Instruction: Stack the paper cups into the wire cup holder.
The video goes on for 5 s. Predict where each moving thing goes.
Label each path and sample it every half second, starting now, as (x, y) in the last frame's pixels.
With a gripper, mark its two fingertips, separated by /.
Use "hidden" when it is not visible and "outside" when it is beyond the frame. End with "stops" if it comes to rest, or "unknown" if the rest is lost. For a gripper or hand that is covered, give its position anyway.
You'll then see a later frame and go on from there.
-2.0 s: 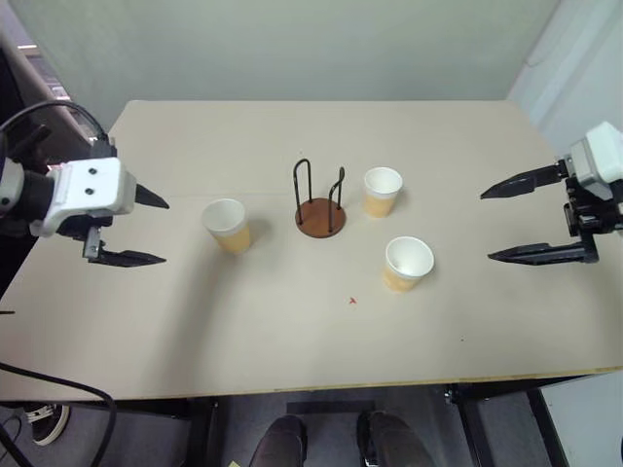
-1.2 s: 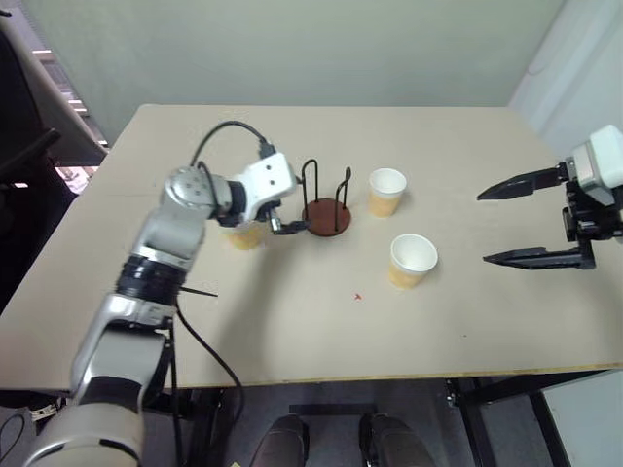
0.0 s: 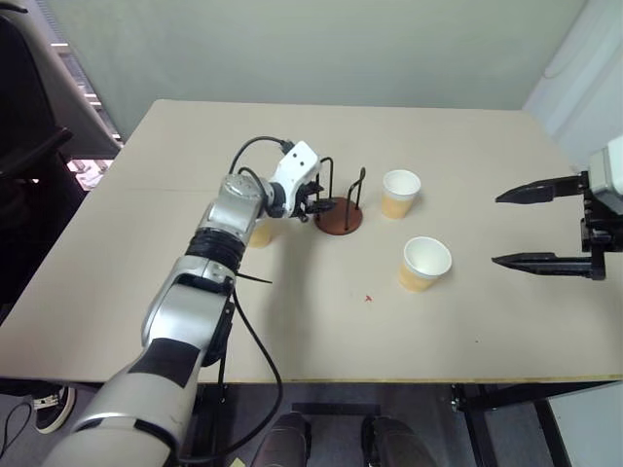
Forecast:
wire cup holder with wooden base: (339, 202) (351, 217) (368, 258) (381, 290) (382, 292) (380, 292) stops
yellow and white paper cup: (424, 264) (425, 264) (426, 265) (424, 265) (426, 268) (424, 267) (423, 266) (428, 268) (427, 259) (415, 250) (406, 250)
left gripper: (323, 188)/(337, 203) (335, 205)/(338, 211) (352, 245)/(353, 249) (366, 274)/(366, 279) (354, 267)/(354, 295) (315, 245)/(316, 275) (312, 239)/(316, 270) (309, 239)/(314, 269) (306, 239)/(311, 268) (306, 241)/(311, 271) (308, 243)/(311, 273)
right gripper: (495, 200)/(492, 259) (500, 201)/(494, 260) (498, 206)/(492, 265) (498, 209)/(492, 268) (498, 211)/(491, 269) (457, 248)/(457, 299) (435, 253)/(436, 301) (429, 271)/(426, 285) (429, 265)/(426, 275) (423, 259)/(419, 270) (418, 260)/(414, 273)

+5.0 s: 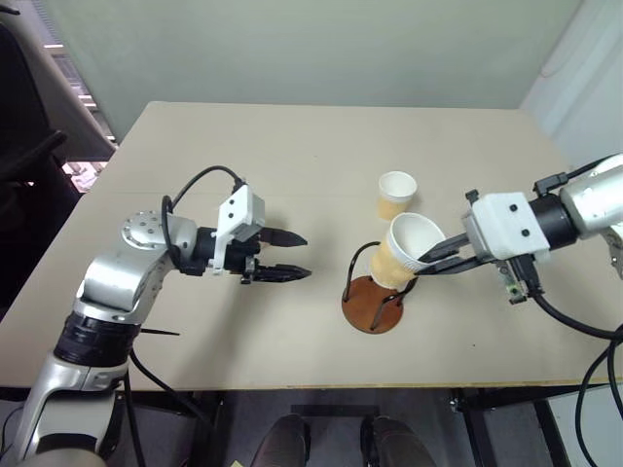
yellow and white paper cup: (406, 250) (380, 283) (376, 281) (379, 282) (378, 281) (373, 280) (376, 279) (376, 281) (378, 284) (382, 286) (387, 286)
yellow and white paper cup: (396, 196) (394, 195) (391, 193) (394, 194) (403, 187) (420, 213) (403, 233) (378, 276) (379, 278) (383, 280) (389, 280)
yellow and white paper cup: (246, 224) (244, 224) (238, 224) (241, 222) (241, 222) (237, 224) (240, 223) (240, 223) (238, 225) (239, 223) (301, 178)
left gripper: (308, 243)/(311, 273) (306, 242)/(311, 272) (306, 237)/(313, 266) (294, 244)/(303, 274) (294, 239)/(303, 269) (292, 231)/(299, 260) (301, 237)/(308, 267) (298, 236)/(305, 267) (217, 175)/(222, 207) (248, 212)/(253, 235) (303, 184)/(307, 200)
right gripper: (418, 260)/(414, 273) (412, 198)/(426, 255) (402, 172)/(394, 206) (389, 194)/(386, 212) (401, 191)/(398, 197) (430, 222)/(426, 233) (409, 245)/(407, 255) (390, 242)/(411, 289) (446, 164)/(470, 246) (437, 179)/(451, 254) (443, 185)/(455, 259)

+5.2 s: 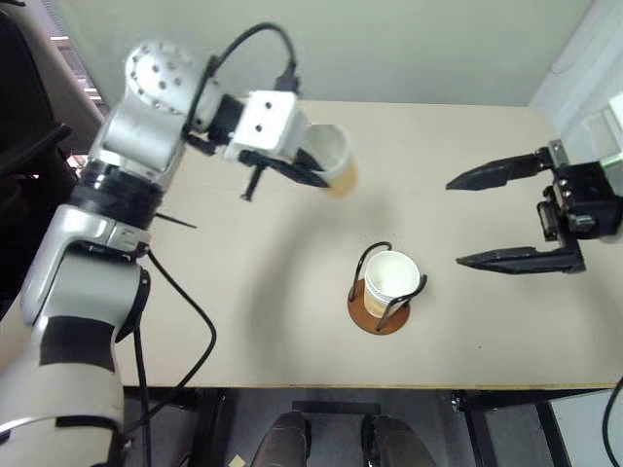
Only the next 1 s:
yellow and white paper cup: (326, 160) (382, 213) (399, 243)
left gripper: (325, 172)/(329, 186) (374, 220)/(375, 237) (388, 250)/(386, 266)
right gripper: (446, 188)/(457, 261) (474, 198)/(473, 274) (491, 204)/(481, 281)

